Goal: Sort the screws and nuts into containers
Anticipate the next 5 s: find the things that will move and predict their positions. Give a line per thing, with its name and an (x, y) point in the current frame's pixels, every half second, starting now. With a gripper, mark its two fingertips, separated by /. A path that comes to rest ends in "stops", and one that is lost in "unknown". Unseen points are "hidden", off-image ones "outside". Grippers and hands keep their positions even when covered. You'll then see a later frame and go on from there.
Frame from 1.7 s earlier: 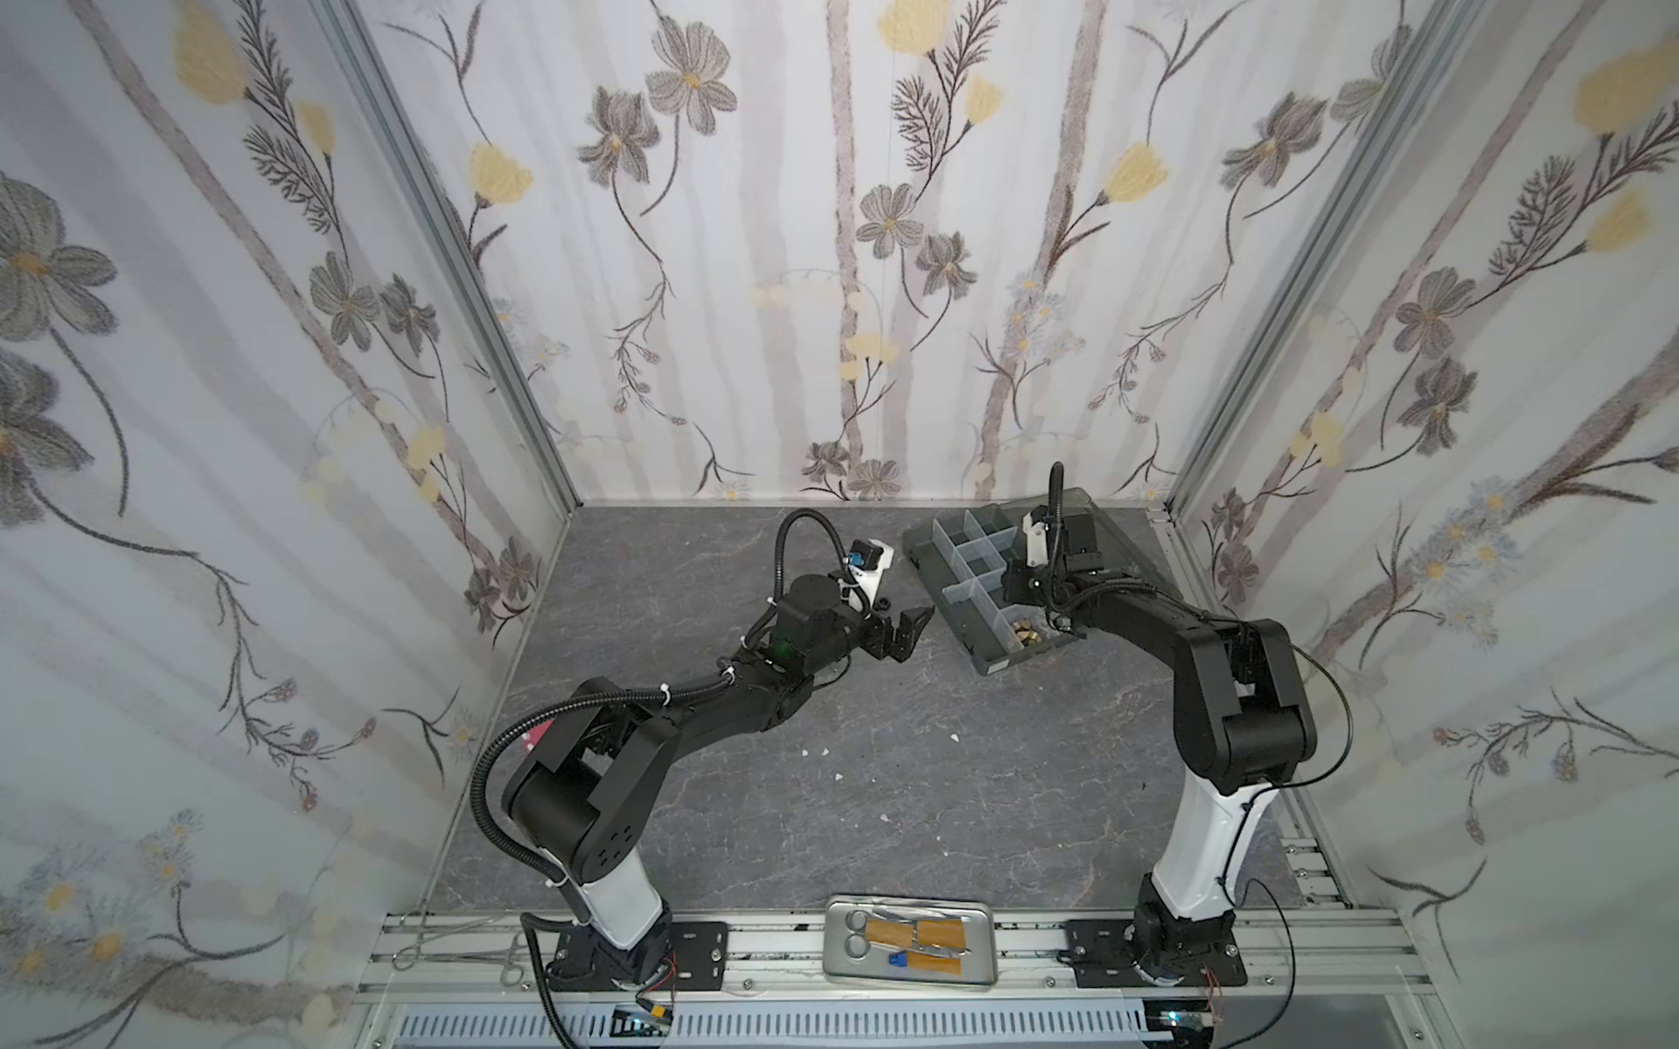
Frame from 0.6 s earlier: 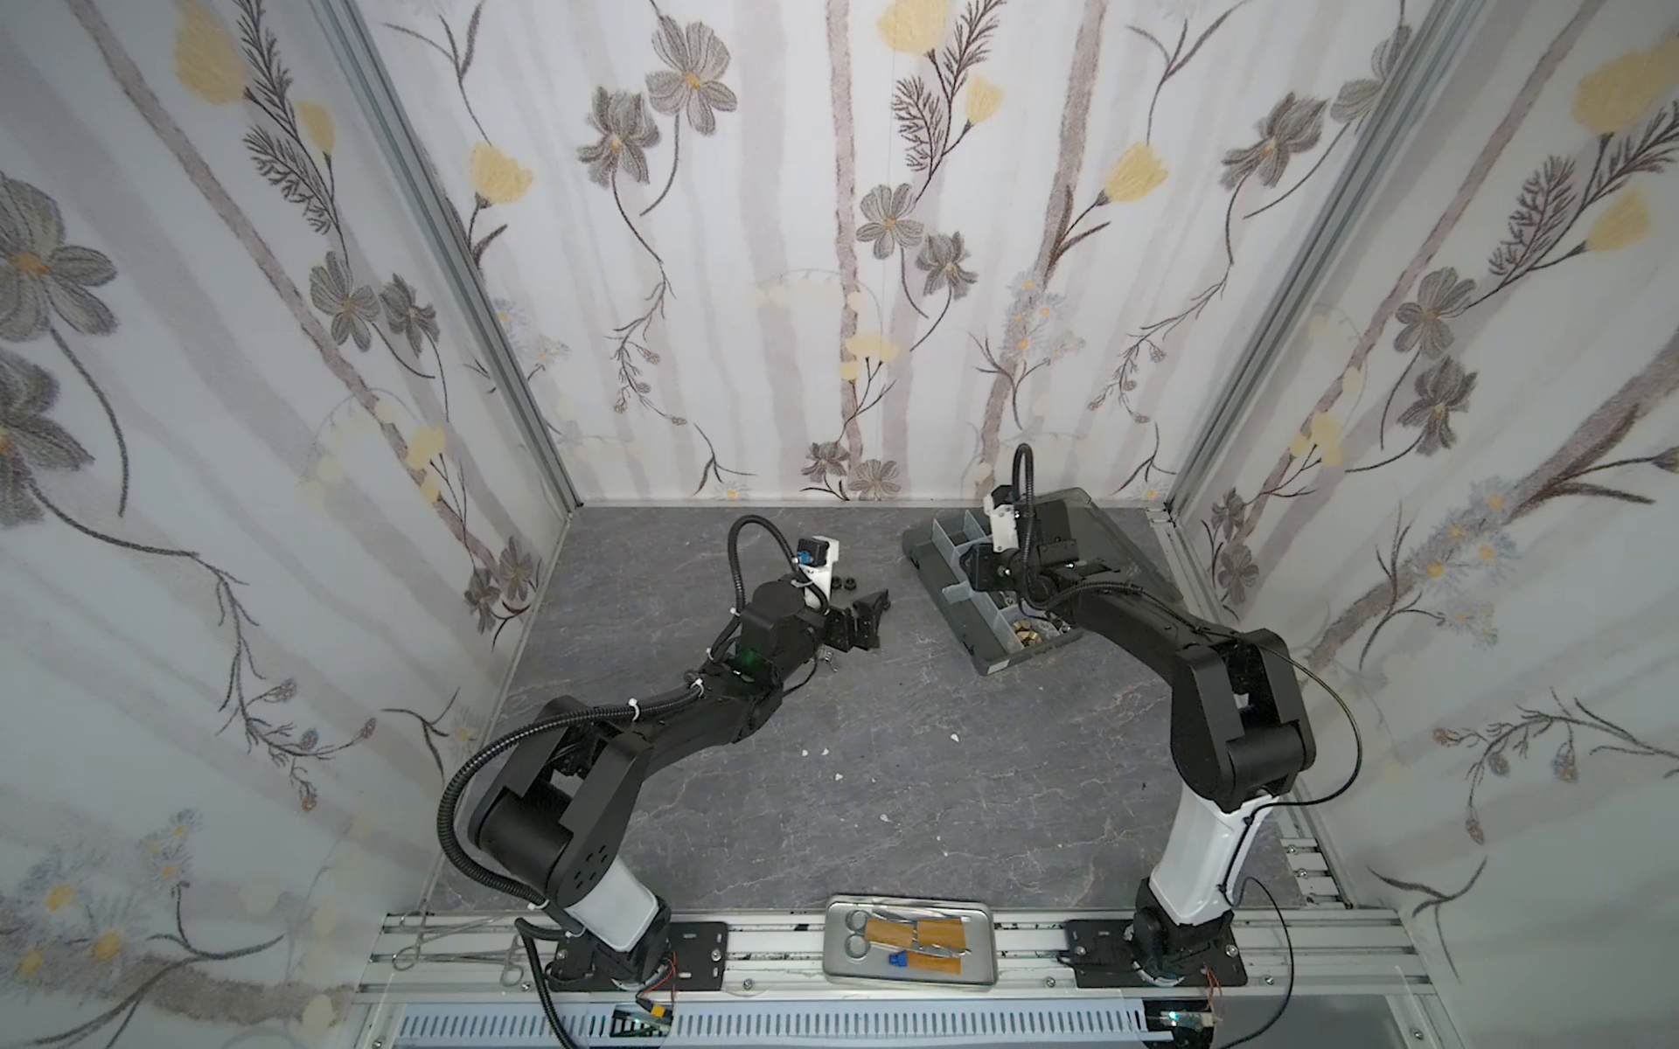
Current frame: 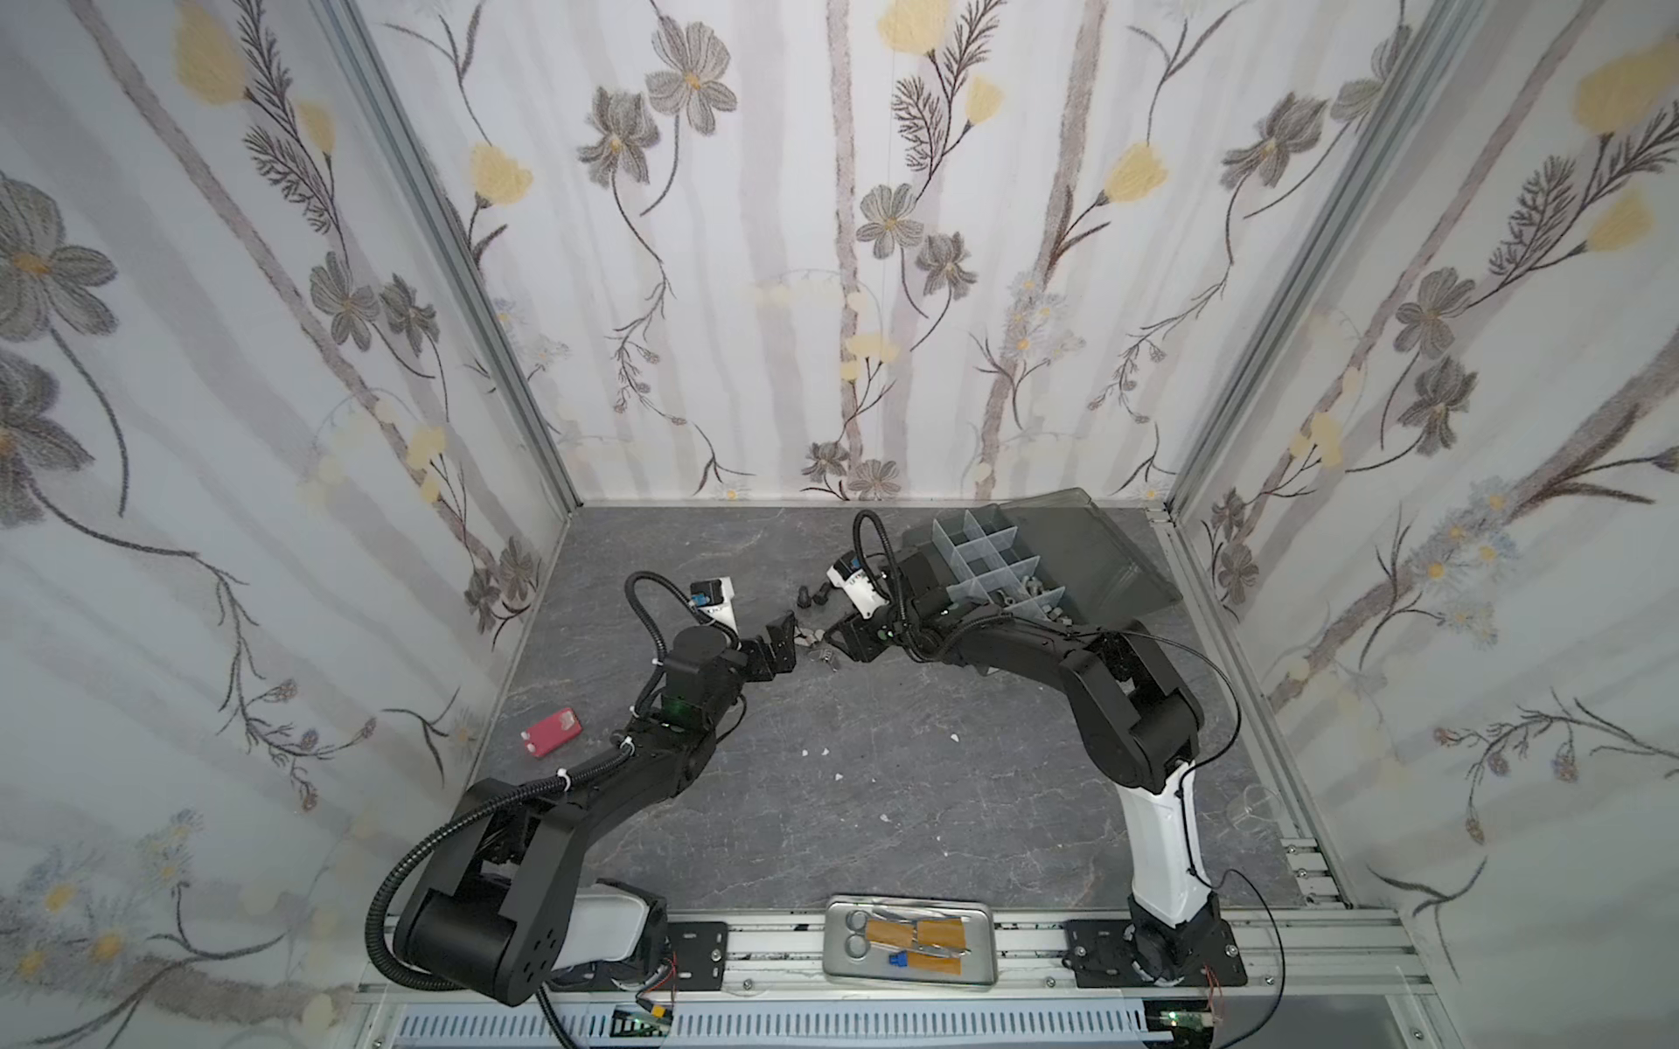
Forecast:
robot's left gripper: (734, 622)/(791, 617) (738, 627)/(795, 621) (743, 625)/(798, 619) (746, 619)/(802, 613) (767, 610)/(823, 611) (764, 623)/(820, 625) (767, 616)/(823, 621) (842, 613)/(895, 637) (844, 603)/(898, 624) (765, 598)/(823, 598) (723, 616)/(781, 602)
robot's right gripper: (827, 637)/(847, 622) (812, 661)/(830, 643) (817, 653)/(824, 647) (829, 646)/(831, 644) (832, 643)/(846, 632) (834, 670)/(841, 663) (852, 635)/(858, 631) (980, 567)/(986, 566) (993, 582)/(1011, 580) (933, 574)/(955, 568) (814, 621)/(834, 608)

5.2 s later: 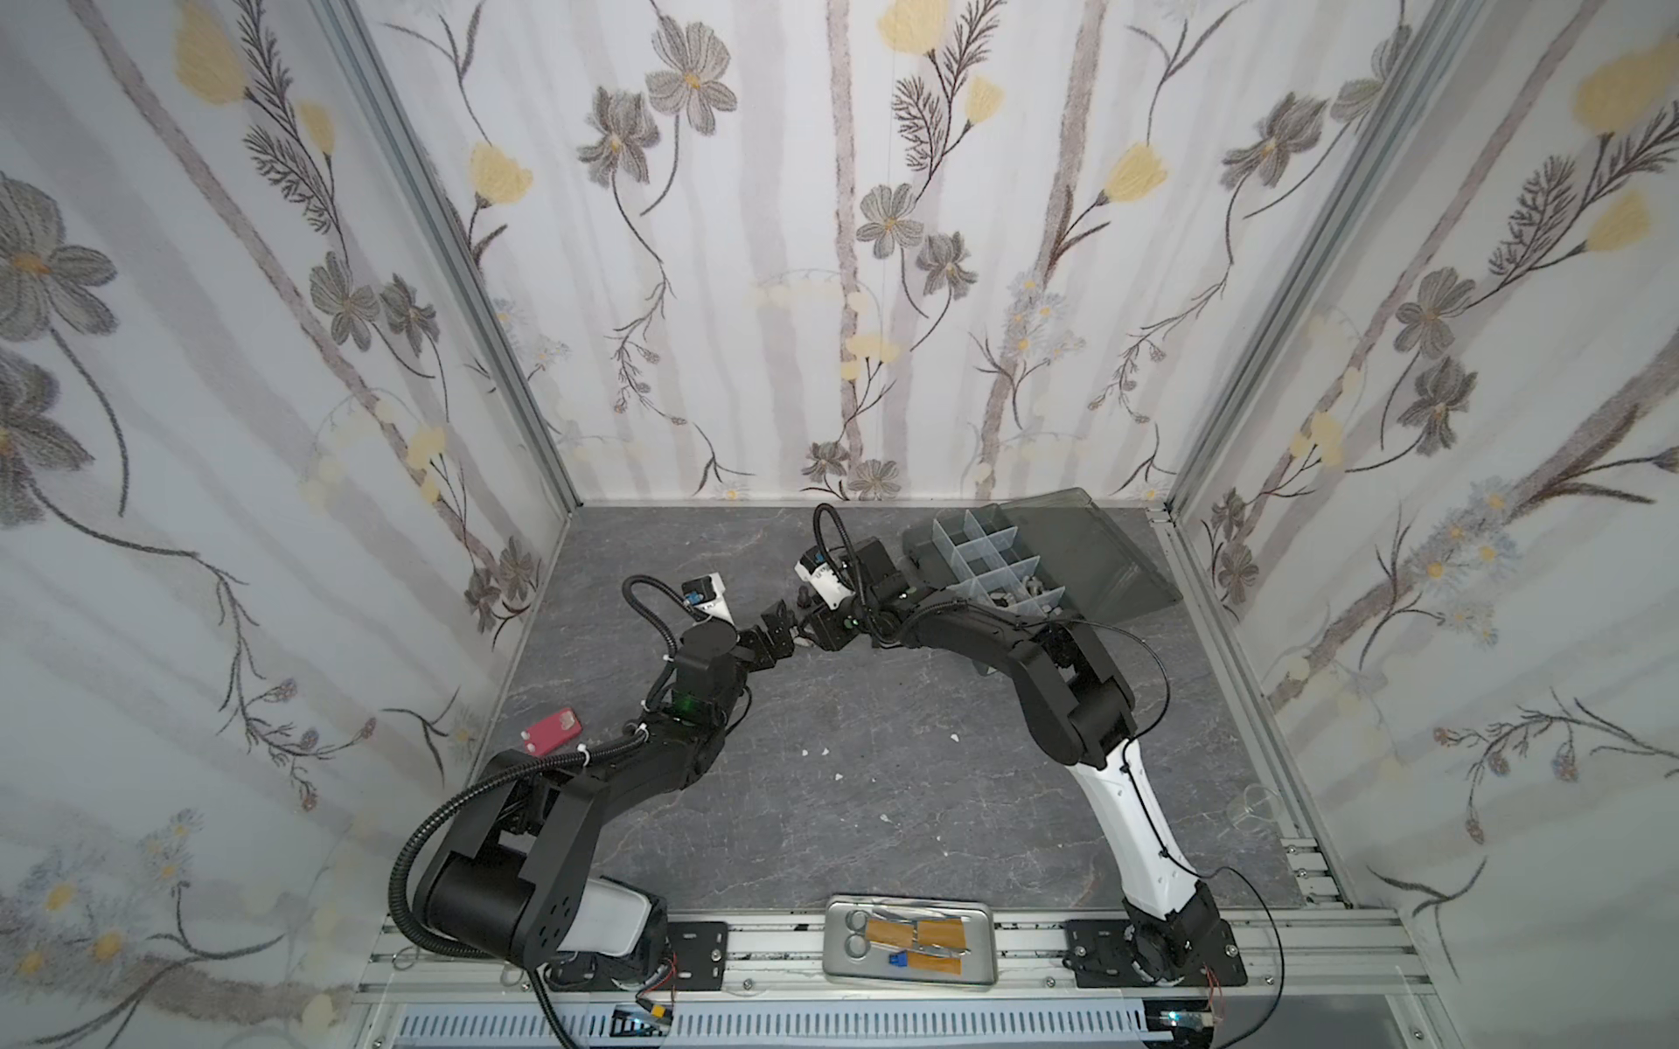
robot's left gripper: (724, 619)/(781, 605) (728, 618)/(784, 604) (735, 614)/(791, 602) (819, 601)/(871, 623) (899, 596)/(944, 628) (900, 598)/(947, 630) (861, 587)/(912, 610) (764, 591)/(813, 587) (775, 622)/(810, 625) (786, 632)/(811, 637) (799, 645)/(814, 648)
robot's right gripper: (801, 629)/(821, 614) (805, 646)/(814, 637) (827, 662)/(833, 658) (886, 592)/(893, 589) (993, 577)/(1000, 577) (1009, 589)/(1016, 590) (989, 576)/(1007, 579) (880, 597)/(900, 590) (885, 586)/(907, 579) (897, 587)/(920, 581) (903, 587)/(926, 581)

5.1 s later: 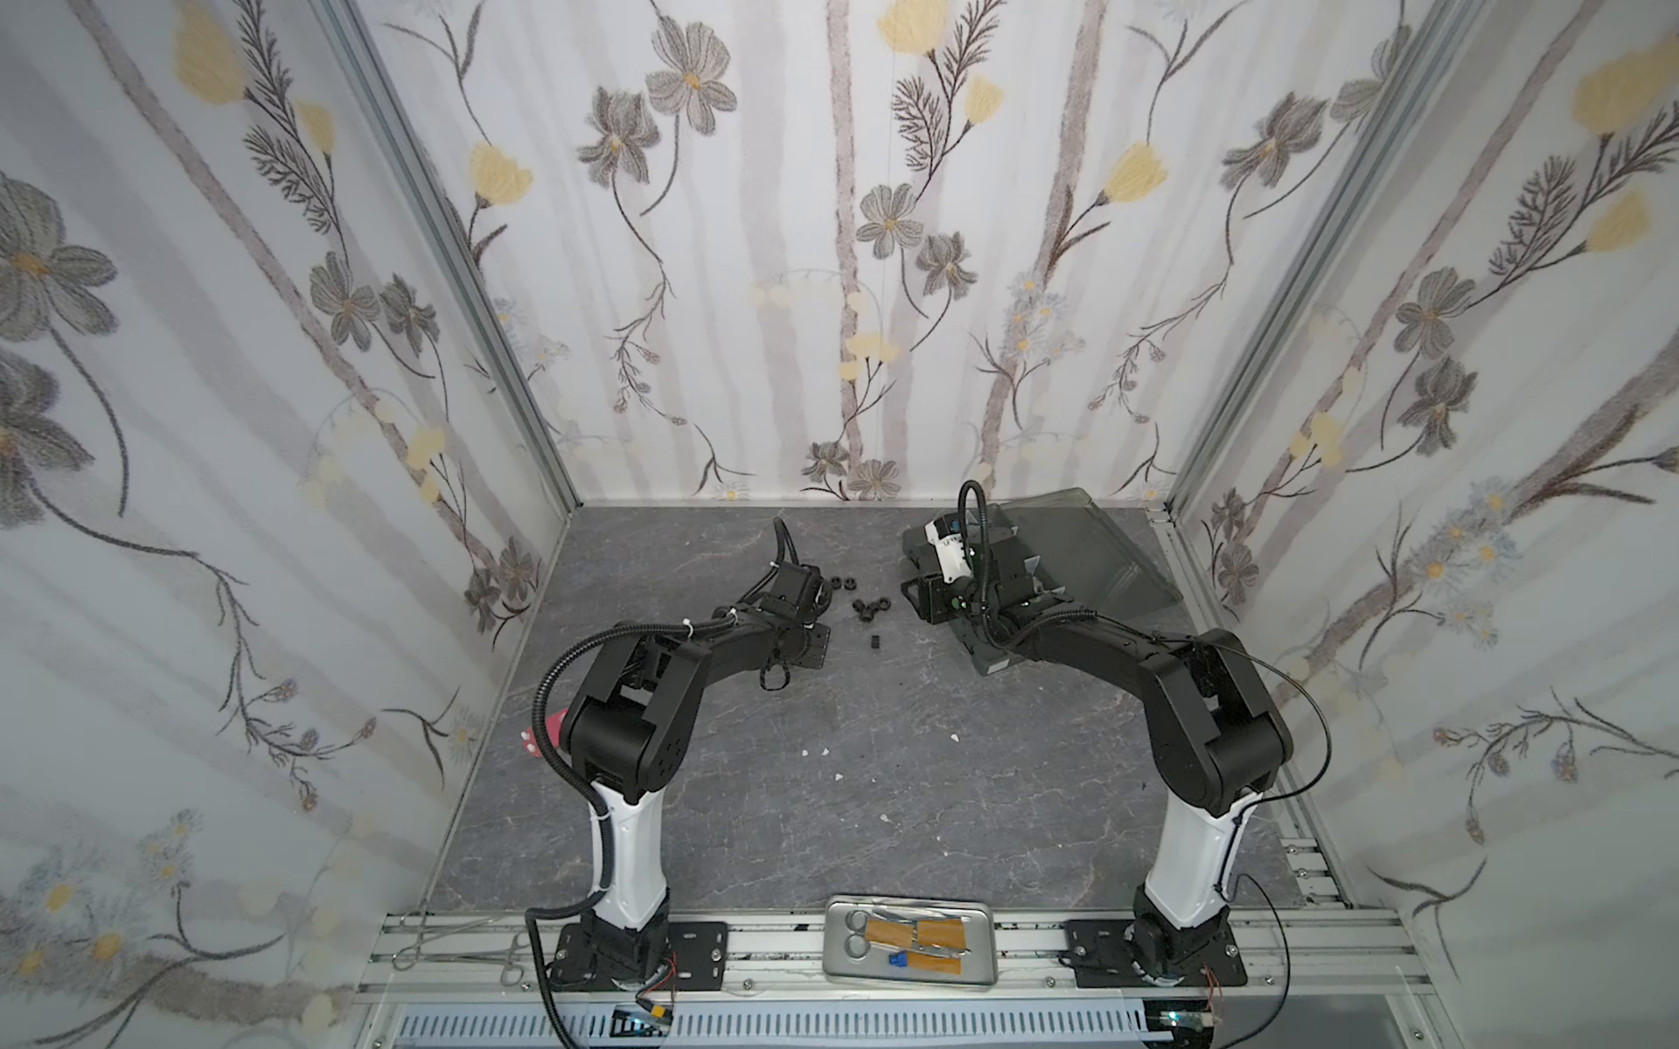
robot's left gripper: (804, 646)/(816, 648) (803, 659)/(823, 664) (803, 672)/(824, 676) (802, 675)/(816, 678) (800, 681)/(809, 682) (881, 594)/(888, 595) (992, 565)/(998, 568) (1001, 572)/(1020, 579) (919, 547)/(952, 558) (772, 604)/(828, 612) (757, 631)/(817, 645)
robot's right gripper: (903, 587)/(927, 581) (906, 586)/(930, 580) (905, 587)/(929, 581) (896, 605)/(919, 595) (897, 598)/(921, 588) (975, 559)/(1004, 558) (1017, 561)/(1049, 565) (1032, 569)/(1064, 575) (991, 576)/(1020, 577) (873, 604)/(894, 598) (868, 631)/(886, 626)

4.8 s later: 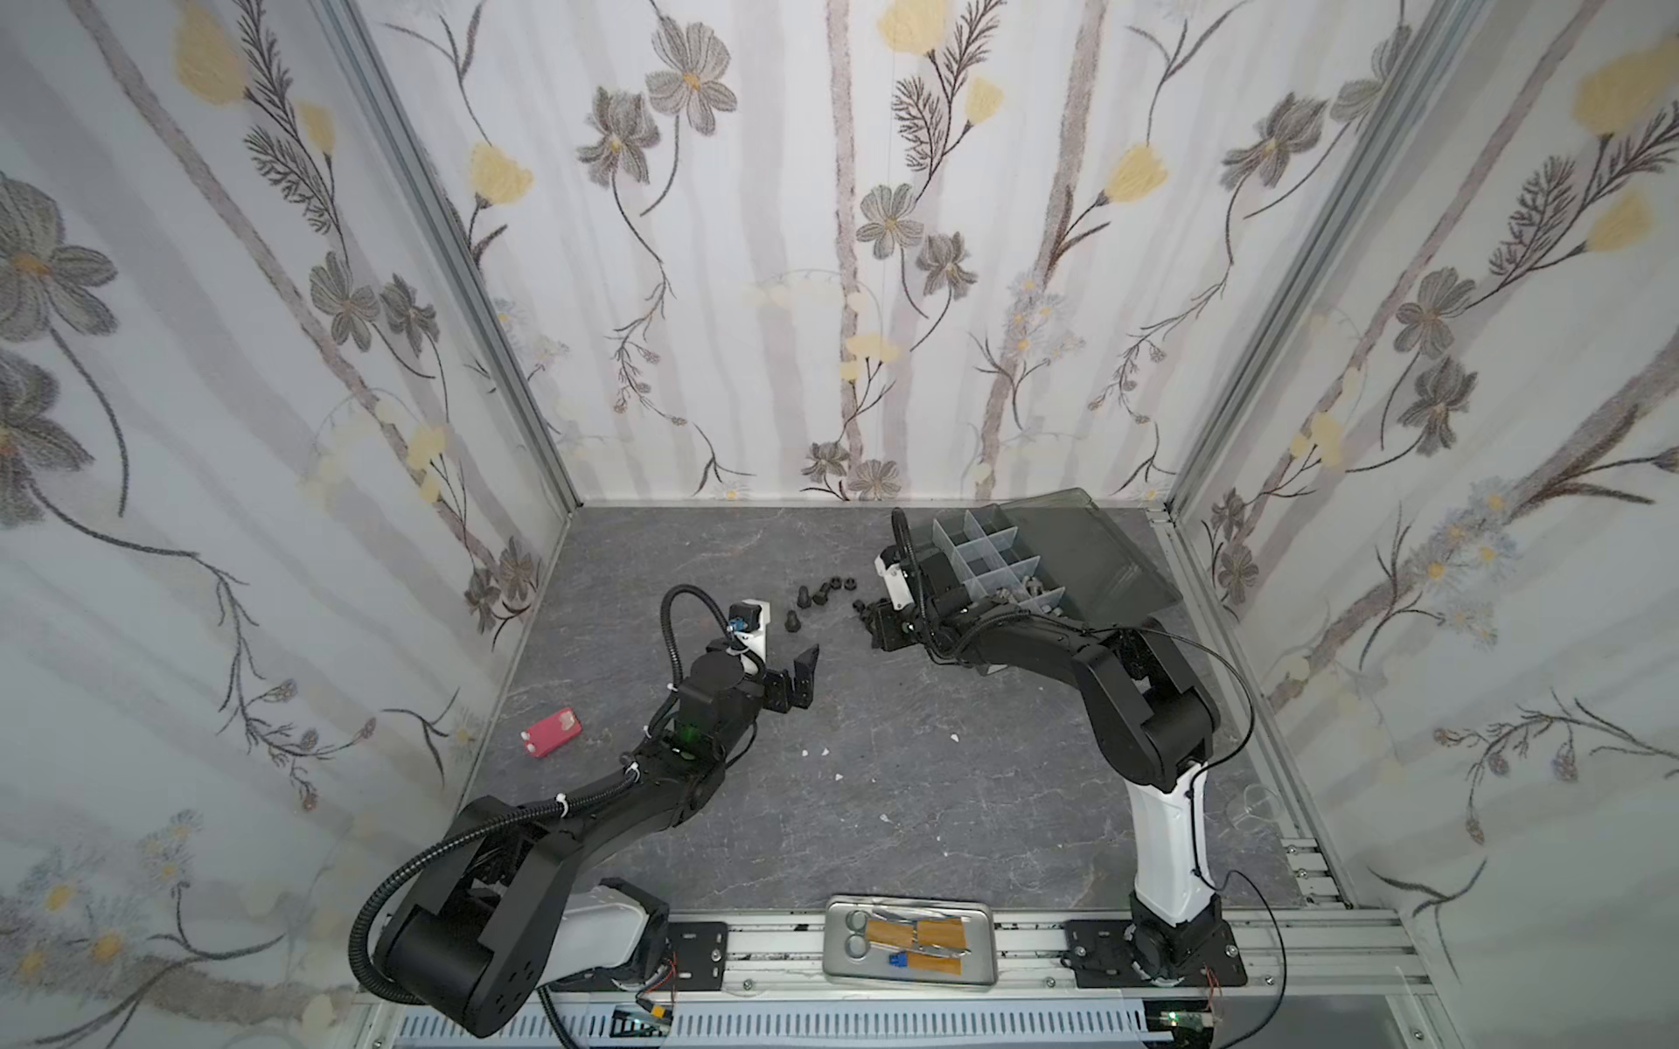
robot's left gripper: (754, 635)/(815, 648) (761, 626)/(821, 641) (766, 622)/(826, 635) (785, 604)/(842, 621) (795, 607)/(850, 624) (789, 602)/(846, 617) (777, 609)/(836, 623) (777, 614)/(835, 627) (780, 613)/(837, 626) (789, 602)/(846, 615) (816, 601)/(865, 612)
robot's right gripper: (867, 623)/(887, 618) (866, 637)/(882, 633) (877, 639)/(882, 638) (931, 598)/(935, 597) (973, 608)/(982, 607) (943, 593)/(959, 590) (858, 597)/(873, 591) (851, 606)/(866, 600) (857, 605)/(862, 603) (864, 582)/(868, 581) (953, 613)/(958, 612)

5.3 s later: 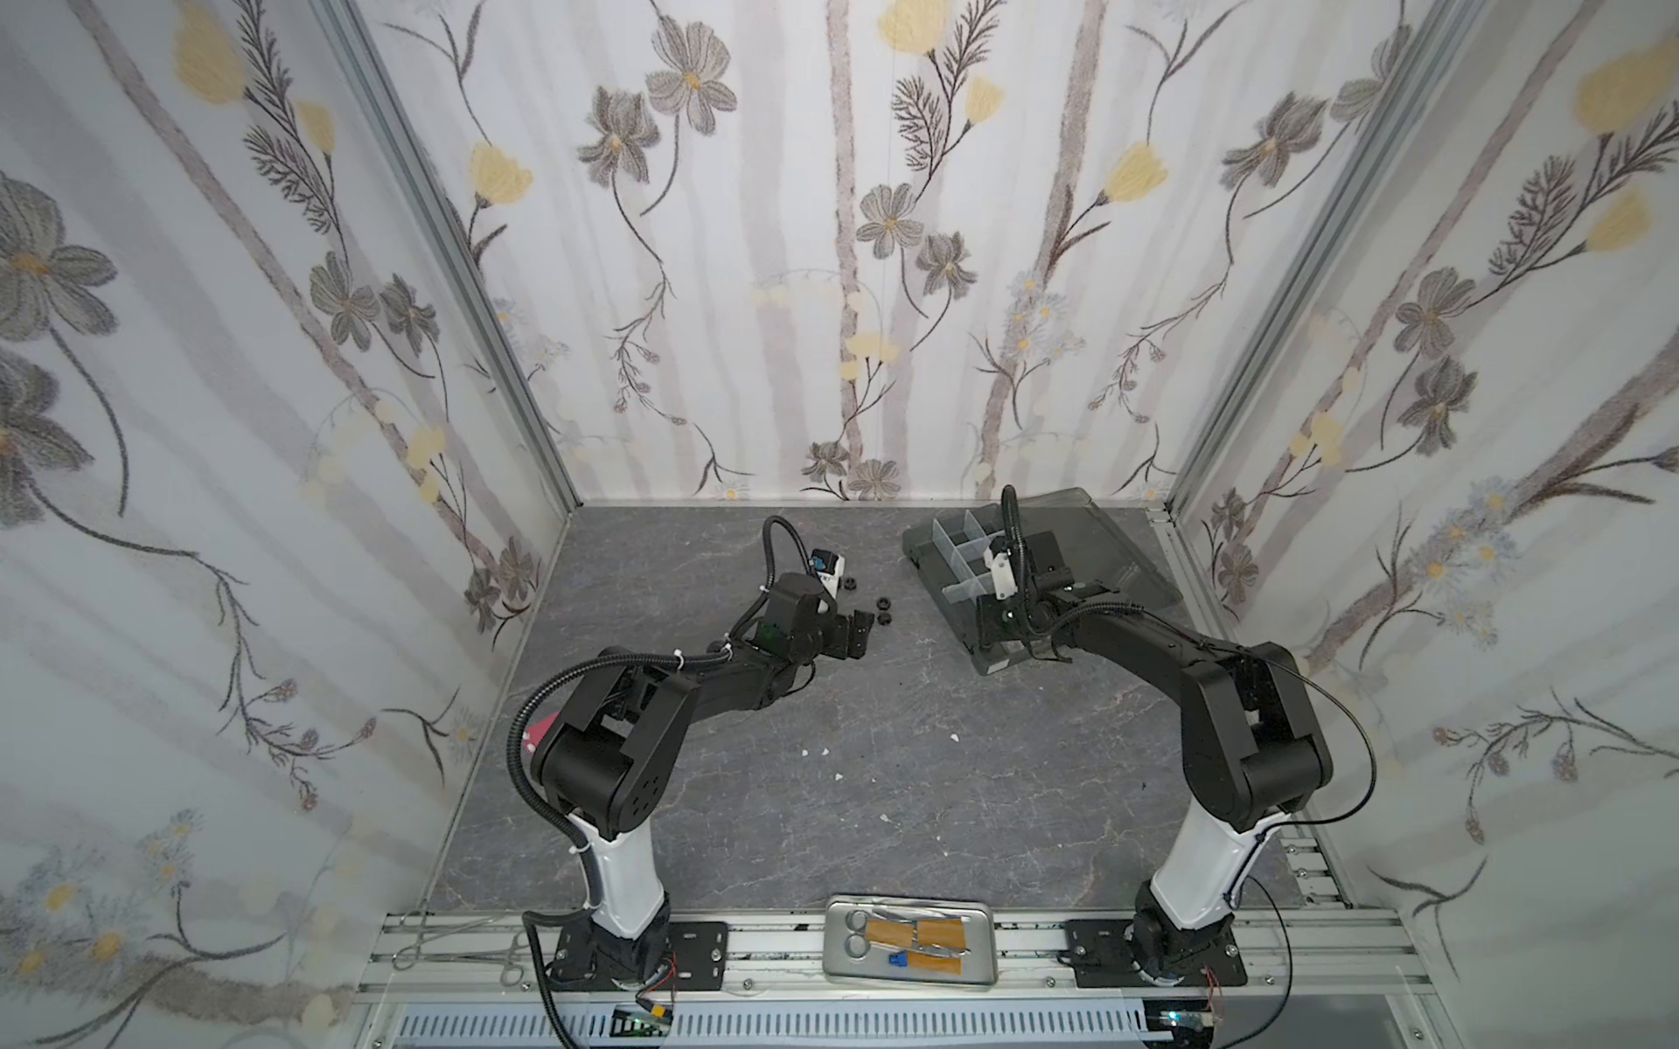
robot's left gripper: (826, 607)/(873, 618) (839, 611)/(878, 620) (855, 620)/(881, 627) (859, 620)/(879, 626) (861, 622)/(873, 626) (861, 617)/(871, 621) (913, 588)/(924, 592) (973, 599)/(985, 605) (931, 595)/(963, 610) (820, 590)/(855, 594) (817, 590)/(853, 593)
robot's right gripper: (979, 620)/(984, 620) (974, 599)/(996, 598) (974, 590)/(999, 589) (964, 589)/(988, 589) (962, 587)/(987, 587) (962, 584)/(986, 584) (989, 573)/(1015, 574) (1040, 571)/(1070, 577) (1008, 564)/(1037, 566) (893, 591)/(916, 588) (874, 613)/(894, 608)

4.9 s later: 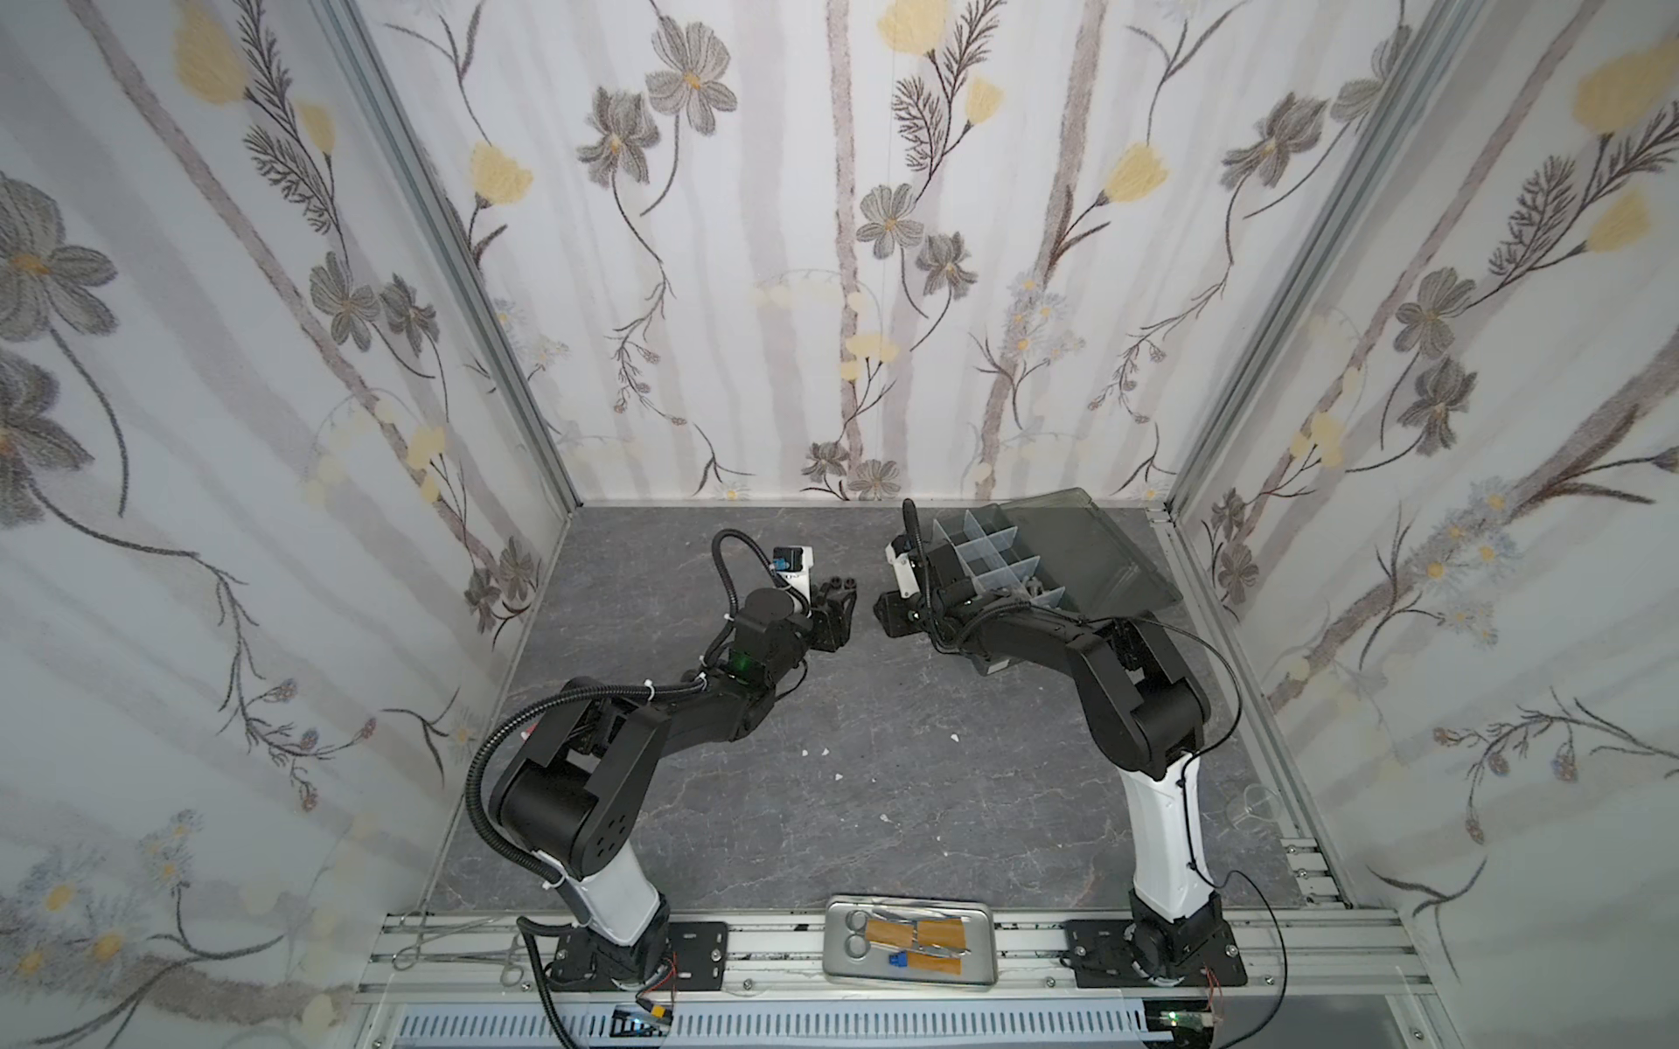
robot's right gripper: (876, 609)/(896, 605) (876, 614)/(883, 612) (908, 604)/(913, 603) (959, 609)/(976, 609) (891, 583)/(916, 579) (870, 604)/(894, 595) (878, 603)/(886, 600) (889, 608)/(897, 606) (959, 593)/(967, 592) (990, 597)/(999, 597) (984, 614)/(994, 614)

